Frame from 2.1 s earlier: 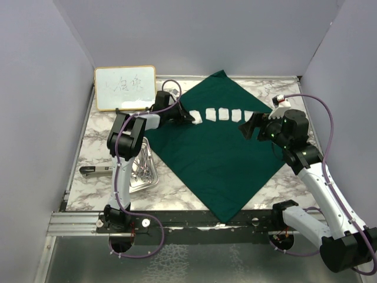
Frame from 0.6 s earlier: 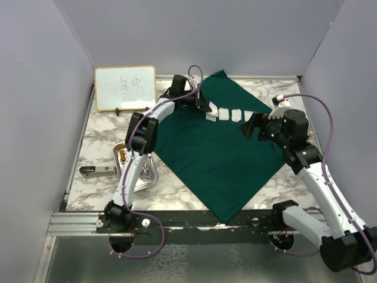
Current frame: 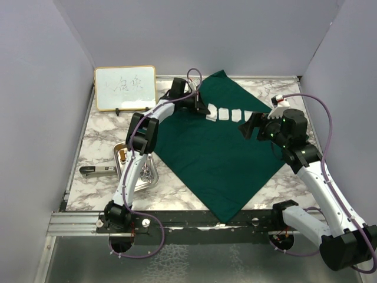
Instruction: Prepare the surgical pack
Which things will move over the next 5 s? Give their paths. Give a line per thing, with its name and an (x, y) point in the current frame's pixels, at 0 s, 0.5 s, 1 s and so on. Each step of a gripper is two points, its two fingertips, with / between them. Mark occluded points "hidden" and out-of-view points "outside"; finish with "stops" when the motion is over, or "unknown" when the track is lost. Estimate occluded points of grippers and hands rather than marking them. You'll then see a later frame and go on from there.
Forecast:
robot's left gripper: (209, 113)/(209, 113) (207, 114)/(207, 114) (207, 114)/(209, 113) (205, 114)/(209, 113) (202, 117)/(206, 115) stops
robot's right gripper: (239, 126)/(257, 125) (239, 126)/(257, 125) (239, 126)/(257, 125) (239, 126)/(257, 125) (239, 126)/(257, 125) (240, 126)/(257, 125) (240, 126)/(257, 125) (240, 126)/(257, 125) (240, 126)/(257, 125) (230, 125)/(245, 127) (220, 119)/(226, 126)

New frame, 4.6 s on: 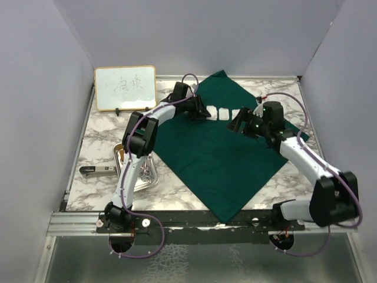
white gauze pad: (211, 112) (211, 112) (211, 112) (211, 112) (211, 112) (211, 110) (209, 103) (206, 101) (199, 105) stops
white gauze pad: (211, 114) (211, 114) (211, 114) (211, 114) (211, 114) (211, 112) (209, 104) (206, 103) (199, 107) stops
robot's left gripper: (205, 118)/(209, 115) (205, 118)/(208, 116) (205, 118)/(208, 116) (205, 118)/(208, 116) (205, 118)/(207, 116) (204, 118)/(208, 116) (190, 110)/(196, 107) (194, 111)/(200, 103) (199, 111)/(203, 101) (199, 108)/(201, 103) (199, 104)/(200, 103)
robot's right gripper: (227, 126)/(240, 131) (218, 117)/(223, 123) (215, 117)/(219, 123) (213, 116)/(216, 121) (211, 115)/(214, 119) (213, 115)/(213, 116) (211, 105)/(211, 105) (210, 103)/(210, 104) (203, 107)/(203, 107) stops

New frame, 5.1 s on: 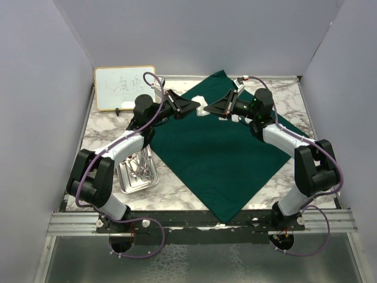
white gauze pad: (200, 106) (200, 107) (200, 107) (169, 127) (138, 146) (140, 147) (141, 147) stops
white gauze pad: (200, 107) (200, 108) (200, 108) (169, 128) (138, 147) (140, 148) stops
robot's left gripper: (199, 104)/(200, 103) (199, 105)/(200, 102) (200, 105)/(200, 105) (167, 118)/(167, 118) (134, 143)/(134, 143) (137, 146)/(137, 146) (138, 142)/(138, 142) (141, 142)/(141, 142) (141, 144)/(141, 144) (141, 148)/(141, 148) (140, 148)/(140, 148)
robot's right gripper: (204, 109)/(204, 109) (205, 109)/(205, 109) (205, 110)/(205, 111) (212, 119)/(216, 119) (226, 119)/(235, 114) (227, 120)/(238, 116) stops

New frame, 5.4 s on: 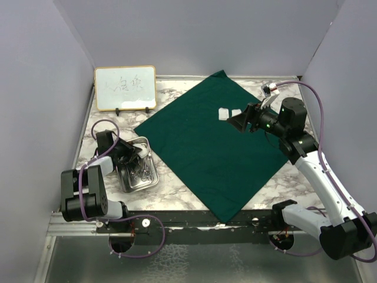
white gauze pad: (224, 114) (224, 114) (224, 114) (224, 114) (224, 114) (224, 114) (224, 114) (224, 114) (223, 114) (228, 108) (234, 106)
robot's left gripper: (139, 151)/(141, 149) (134, 153)/(138, 147) (124, 135)/(129, 128) (177, 128)/(185, 124) (198, 135)/(206, 133) (202, 125)/(210, 125) (198, 121)/(206, 122) (195, 120)/(203, 121) (187, 124)/(195, 124) stops
robot's right gripper: (228, 119)/(239, 115) (229, 119)/(239, 115) (229, 125)/(242, 122) (232, 124)/(244, 126) (227, 109)/(231, 111) (226, 113)/(231, 116) (226, 117)/(230, 119) (225, 116)/(228, 119) (226, 117)/(226, 117) (230, 106)/(230, 106) (236, 104)/(236, 104)

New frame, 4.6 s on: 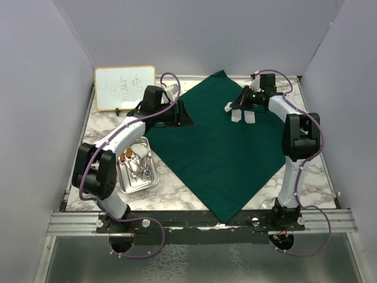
white gauze pad: (229, 107) (234, 107) (233, 110) (235, 113) stops
robot's right gripper: (231, 106)/(231, 107) (236, 105)/(237, 105) (235, 108)/(236, 109) (236, 115)/(237, 115) (237, 115)/(238, 116) (238, 116)/(239, 116) (239, 118)/(239, 118) (240, 118)/(240, 119) (239, 118)/(240, 119) (238, 117)/(242, 121) (242, 113)/(247, 117)

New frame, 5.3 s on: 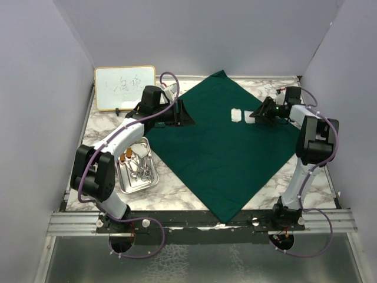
white gauze pad: (250, 117) (250, 117) (250, 117) (249, 117) (249, 117) (249, 117) (249, 116) (249, 116) (251, 113) (245, 113) (240, 112)
robot's right gripper: (250, 116)/(255, 121) (253, 119)/(257, 123) (252, 119)/(256, 123) (252, 119)/(255, 123) (251, 119)/(254, 122) (250, 119)/(253, 122) (251, 117)/(252, 119) (252, 117)/(252, 118) (253, 112)/(254, 112) (244, 104)/(245, 105) (240, 105)/(240, 106)

